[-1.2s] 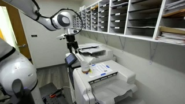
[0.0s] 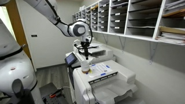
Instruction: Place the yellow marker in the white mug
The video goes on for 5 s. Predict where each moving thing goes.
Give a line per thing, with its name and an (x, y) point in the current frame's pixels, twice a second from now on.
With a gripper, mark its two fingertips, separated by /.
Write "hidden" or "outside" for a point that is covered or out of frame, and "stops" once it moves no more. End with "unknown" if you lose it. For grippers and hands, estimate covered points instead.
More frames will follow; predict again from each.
yellow marker: (90, 71) (90, 71) (90, 71) (90, 71) (90, 71) (90, 71) (90, 71) (90, 71) (91, 71) (92, 70) (96, 67)
gripper: (87, 59)/(87, 56) (90, 62)/(92, 57) (91, 65)/(96, 61) (88, 70)/(95, 67) (88, 68)/(95, 66) (89, 69)/(96, 66) (89, 71)/(95, 68) (89, 73)/(95, 70) (92, 73)/(94, 71) (94, 72)/(95, 71) (99, 69)/(100, 68)

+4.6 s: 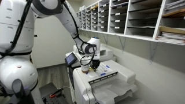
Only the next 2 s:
yellow marker: (92, 70) (96, 66) (96, 62) (89, 57) (88, 60)
gripper: (95, 71)/(96, 70) (99, 68)/(100, 67) (99, 62)/(100, 61) (90, 56)/(92, 56) (89, 60)/(91, 59)

